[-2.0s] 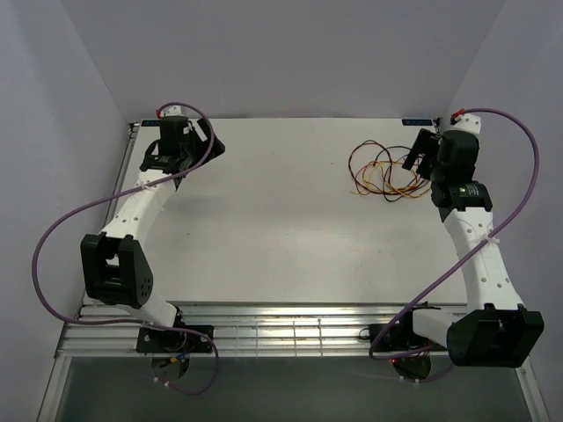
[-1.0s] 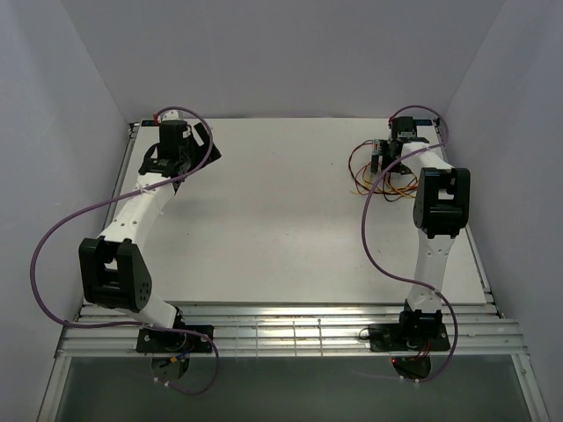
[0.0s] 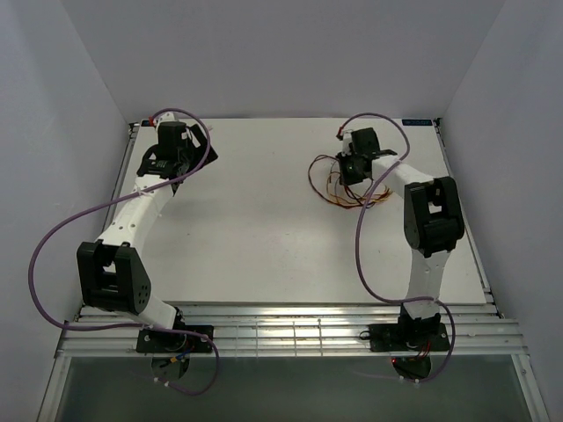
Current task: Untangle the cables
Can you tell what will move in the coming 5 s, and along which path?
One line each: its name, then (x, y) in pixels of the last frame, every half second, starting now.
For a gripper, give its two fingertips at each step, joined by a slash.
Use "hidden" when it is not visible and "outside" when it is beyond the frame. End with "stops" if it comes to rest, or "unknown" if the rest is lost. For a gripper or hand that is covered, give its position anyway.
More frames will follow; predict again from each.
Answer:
black cable: (360, 186) (294, 214) (289, 217) (289, 217) (287, 214) (282, 185) (280, 165) (284, 172) (276, 164) (253, 152) (203, 149)
red and black twisted cable: (343, 185) (280, 224) (279, 224) (279, 224) (279, 224) (265, 224) (255, 222) (259, 220) (258, 220) (257, 221) (255, 224)
yellow cable: (356, 190) (296, 223) (295, 221) (295, 221) (295, 221) (280, 213) (271, 209) (277, 214) (276, 213) (284, 206) (299, 204)
red cable: (357, 189) (297, 222) (296, 220) (296, 220) (296, 220) (280, 212) (271, 208) (277, 212) (276, 211) (285, 205) (301, 201)
robot's left gripper: (189, 167)/(213, 153) (195, 171)/(219, 158) (236, 190)/(260, 186) (254, 202)/(271, 205) (261, 205)/(261, 205) (265, 172)/(265, 172) (280, 135)/(280, 135) (280, 126)/(280, 126) (264, 113)/(264, 113) (213, 95)/(213, 95) (126, 81)/(126, 81)
robot's right gripper: (341, 183)/(341, 183) (279, 223)/(285, 218) (302, 206)/(323, 195) (324, 200)/(347, 194) (324, 200)/(348, 193) (321, 203)/(344, 195) (311, 196)/(332, 186) (298, 180)/(318, 170) (299, 194)/(316, 185) (332, 179)/(332, 179) (362, 187)/(362, 187)

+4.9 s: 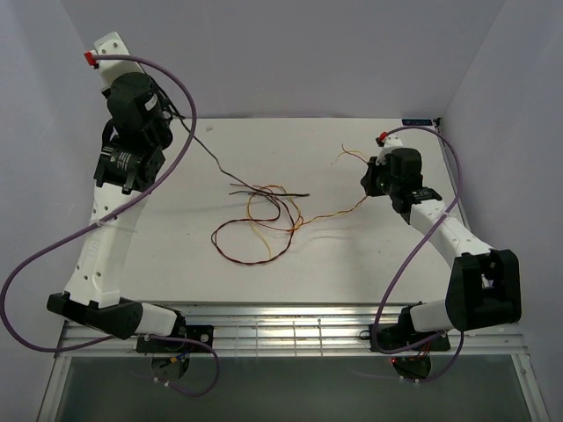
black cable: (208, 149) (189, 147) (178, 141) (171, 133) (170, 137) (179, 149) (189, 150) stops
yellow cable: (299, 203) (298, 205) (298, 208) (299, 212) (299, 215) (301, 215) (302, 215) (302, 215) (301, 214) (296, 212) (291, 208)
robot's left gripper: (140, 83)/(140, 83) (125, 72)/(125, 72) (130, 28)/(130, 28) (117, 22)/(117, 22) (150, 111)/(150, 111) (166, 158)/(166, 158) (163, 178)/(186, 167) (174, 149)/(196, 137) (194, 164)/(214, 153) (232, 167)/(251, 161) (271, 167)/(284, 170)
robot's right gripper: (362, 181)/(362, 181) (357, 190)/(357, 190) (345, 194)/(345, 194) (331, 205)/(337, 204) (326, 199)/(347, 195) (335, 188)/(358, 185) (340, 184)/(365, 183) (352, 204)/(377, 206) (363, 202)/(363, 202) (340, 190)/(340, 190) (321, 174)/(321, 174)

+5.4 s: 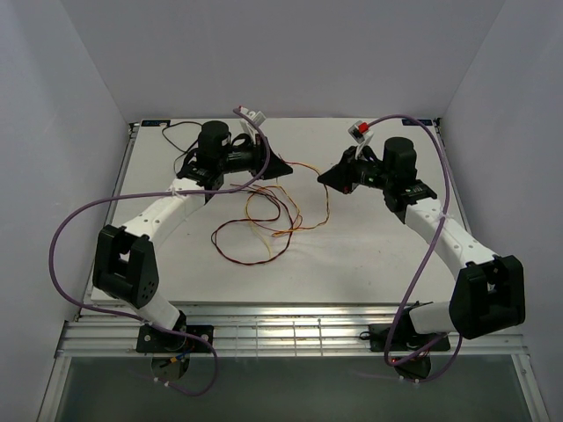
robot's left gripper: (290, 168)/(292, 170) (293, 170)/(293, 170) (298, 169)/(298, 169) (300, 172)/(300, 172) (302, 175)/(302, 175) (302, 175)/(302, 175) (303, 174)/(303, 174) (301, 174)/(301, 174) (298, 173)/(298, 173) (297, 172)/(297, 172) (291, 166)/(291, 166)
robot's right gripper: (318, 178)/(318, 178) (311, 188)/(323, 175) (306, 197)/(320, 170) (303, 204)/(308, 173) (299, 207)/(300, 175) (298, 205)/(301, 172) (299, 177)/(299, 176) (302, 178)/(302, 178) (315, 149)/(339, 133) (302, 160)/(324, 156) (321, 170)/(321, 170)

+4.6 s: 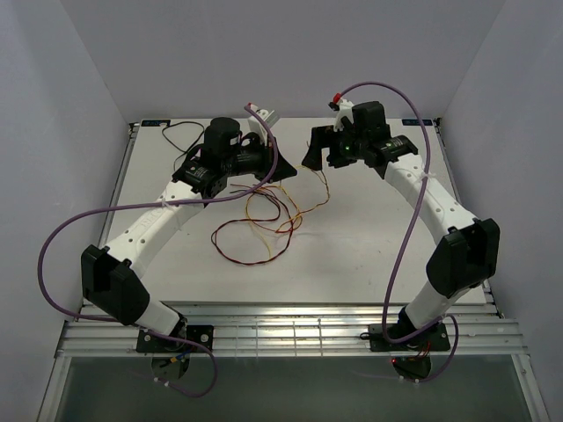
red and black twisted cable: (255, 224) (255, 224) (282, 213) stops
yellow cable: (284, 204) (283, 202) (291, 126) (312, 58) (308, 60) (244, 76) (243, 86) (224, 90) (212, 88) (220, 100) (229, 113)
red cable: (287, 198) (289, 197) (324, 127) (399, 76) (387, 58) (406, 78) (392, 83) (389, 96) (398, 107) (385, 118) (371, 130)
robot's left gripper: (297, 172)/(297, 172) (288, 162)/(288, 162) (235, 50)/(235, 50) outside outside (29, 4)/(29, 4) (12, 18)/(12, 18) (2, 31)/(2, 31) outside outside outside
robot's right gripper: (302, 164)/(325, 159) (326, 163)/(326, 163) (402, 63)/(402, 63) (516, 0)/(516, 0) (552, 5)/(552, 5) outside outside outside outside outside outside

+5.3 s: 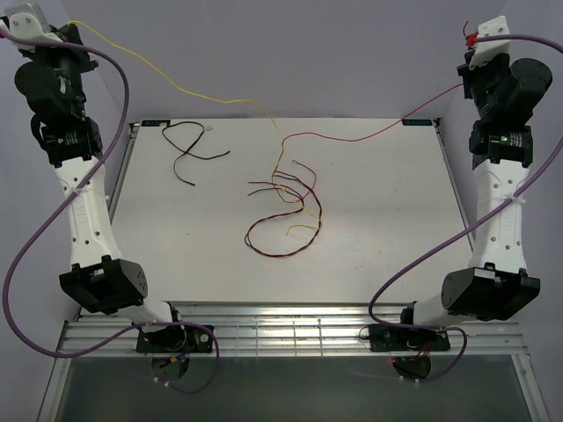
yellow cable: (235, 121) (221, 101) (213, 79) (211, 81) (204, 82) (209, 107) (239, 137) (258, 160) (268, 180) (261, 184) (223, 162)
red cable: (362, 137) (363, 136) (363, 145) (372, 160) (376, 164) (364, 181) (358, 173) (366, 153) (389, 139) (418, 140) (386, 136)
robot's left gripper: (71, 23)/(71, 23) outside outside outside outside outside (131, 41)/(131, 41) (173, 94)/(173, 94) (156, 153)/(156, 153) (123, 180)/(123, 180) (75, 175)/(75, 175)
robot's right gripper: (473, 58)/(473, 58) (496, 71)/(496, 71) (510, 127)/(510, 127) (482, 157)/(482, 157) (495, 162)/(495, 162) (490, 161)/(490, 161) (458, 107)/(458, 107) (424, 90)/(424, 90) outside outside outside

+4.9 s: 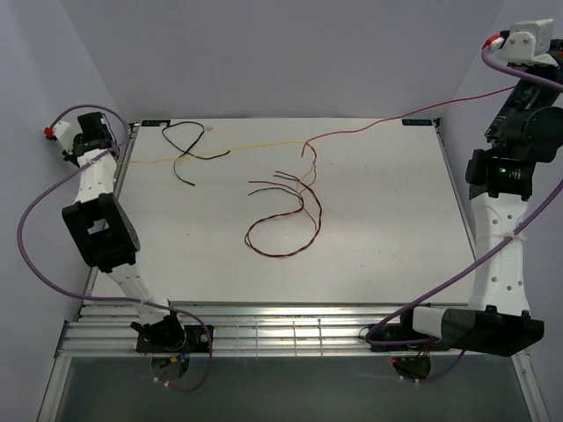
yellow cable: (230, 160) (214, 169) (221, 188) (235, 211) (253, 224) (272, 234) (284, 241) stops
red cable: (391, 134) (382, 147) (385, 167) (378, 186) (364, 205) (347, 224) (337, 236) stops
robot's left gripper: (84, 174)/(84, 174) (55, 177)/(55, 177) (57, 176)/(57, 176) (147, 125)/(147, 125) (228, 176)/(228, 176) (229, 220)/(240, 218) (230, 229)/(254, 222) (265, 260)/(273, 259) (267, 258)/(267, 258) stops
robot's right gripper: outside outside outside (484, 90)/(484, 90) (426, 147)/(426, 147) (397, 173)/(421, 182) (350, 182)/(375, 184) (309, 236)/(332, 230) (319, 230)/(344, 229) (316, 224)/(341, 230) (334, 224)/(334, 224)

